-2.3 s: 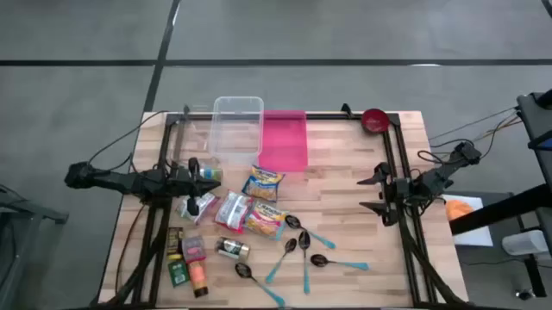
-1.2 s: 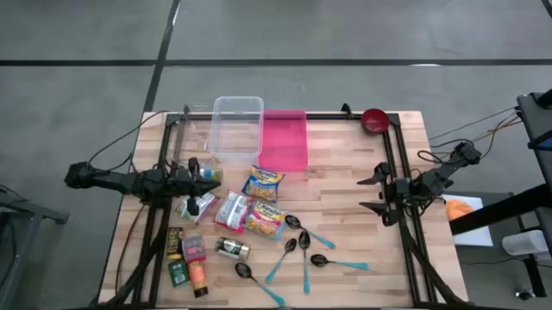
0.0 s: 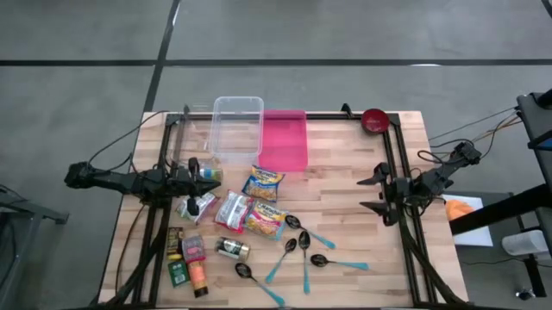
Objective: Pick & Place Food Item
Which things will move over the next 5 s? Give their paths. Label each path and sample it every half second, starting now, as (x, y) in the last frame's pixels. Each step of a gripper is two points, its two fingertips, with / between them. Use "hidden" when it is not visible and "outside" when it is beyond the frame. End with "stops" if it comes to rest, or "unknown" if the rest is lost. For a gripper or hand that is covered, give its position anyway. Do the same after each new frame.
robot's right gripper: (360, 203)/(358, 184) (371, 193)/(368, 174) (372, 193)/(368, 174) (353, 178)/(357, 159) (311, 171)/(319, 157) (290, 175)/(299, 165) (285, 184)/(295, 177) (279, 185)/(288, 180) (274, 181)/(284, 177) (268, 177)/(277, 173) (266, 178)/(275, 174)

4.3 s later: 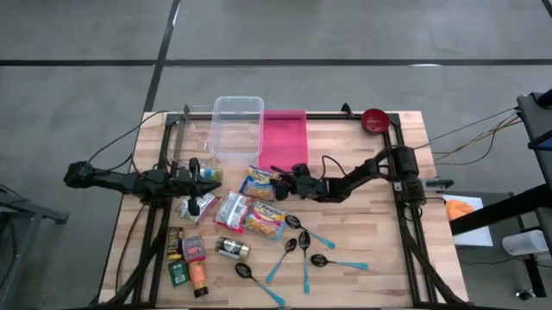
blue and yellow ramen packet: (260, 183) (260, 183) (260, 183) (261, 183) (264, 184) (272, 185) (284, 162) (285, 133) (287, 127) (281, 136) (281, 137)
robot's right gripper: (270, 179)/(279, 175) (267, 177)/(277, 173) (268, 177)/(274, 175) (271, 177)/(272, 176) (272, 179)/(272, 179) (278, 183)/(278, 183) (292, 162)/(292, 162) (293, 130)/(293, 130) (289, 128)/(289, 128) (287, 132)/(288, 131) (284, 134)/(291, 129)

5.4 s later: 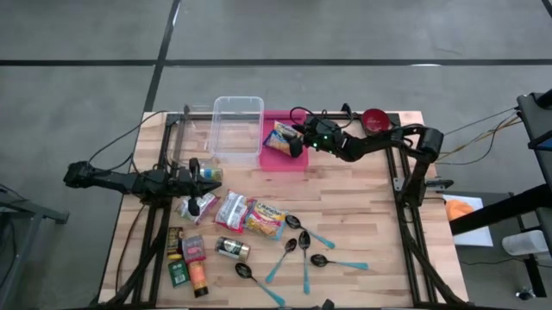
pink and yellow ramen packet: (266, 220) (266, 220) (266, 220) (266, 220) (265, 220) (264, 219) (264, 219) (264, 216) (267, 205) (270, 194) (276, 176)
robot's right gripper: (282, 135)/(291, 128) (278, 156)/(283, 145) (283, 188)/(283, 172) (282, 215)/(279, 198) (282, 222)/(280, 205) (282, 225)/(280, 209) (282, 222)/(281, 213) (281, 215)/(281, 215) (279, 205)/(279, 205) (281, 181)/(281, 181) (286, 168)/(286, 168)

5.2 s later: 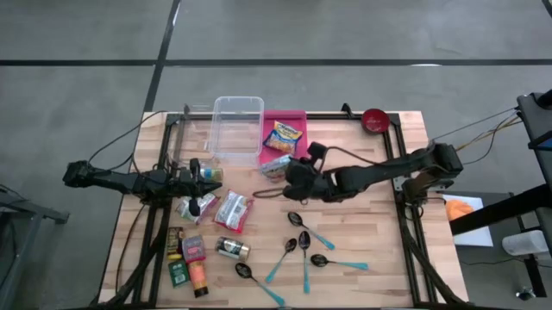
pink and yellow ramen packet: (279, 169) (280, 147) (281, 146) (282, 149) stops
robot's right gripper: (290, 158)/(290, 158) (295, 134)/(295, 133) (292, 133)/(292, 133) (297, 146)/(297, 146) (296, 147)/(296, 146) (293, 150)/(299, 142) (300, 154)/(308, 144) (294, 154)/(301, 144) (277, 186)/(277, 172) (269, 200)/(268, 185) (252, 204)/(253, 190)

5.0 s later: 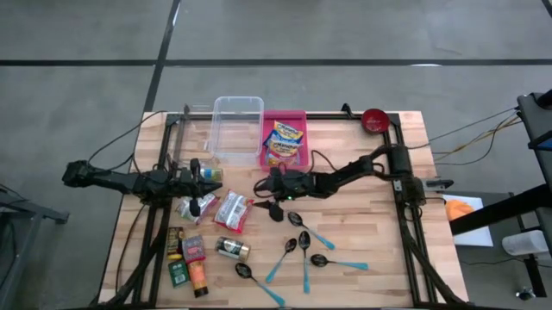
red and white ramen packet: (234, 211) (234, 211) (234, 211) (236, 210) (240, 209) (255, 208) (272, 199) (276, 189) (280, 180) (287, 167) (283, 141)
robot's right gripper: (253, 203)/(254, 190) (246, 206)/(247, 193) (248, 207)/(250, 195) (251, 203)/(251, 199) (252, 201)/(252, 201) (272, 201)/(272, 201) (283, 186)/(283, 186) (285, 178)/(285, 178) (291, 168)/(291, 167) (298, 155)/(298, 155) (294, 127)/(294, 127)

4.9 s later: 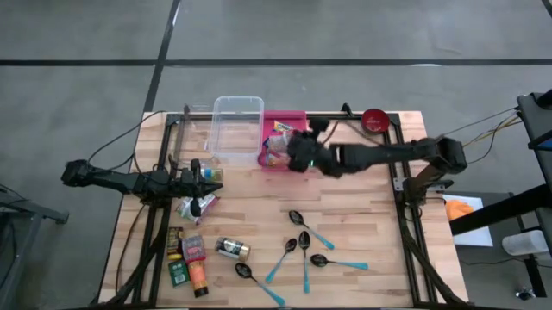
red and white ramen packet: (282, 145) (286, 116) (282, 126) (281, 126) (278, 128) (281, 129) stops
robot's right gripper: (295, 131)/(296, 131) (292, 107)/(292, 107) (288, 118)/(288, 117) (286, 119)/(286, 119) (282, 119)/(283, 119) (287, 125)/(287, 125) (288, 127)/(288, 127) (286, 128)/(290, 124) (290, 123)/(297, 116) (289, 138)/(294, 128) (297, 164)/(299, 151)

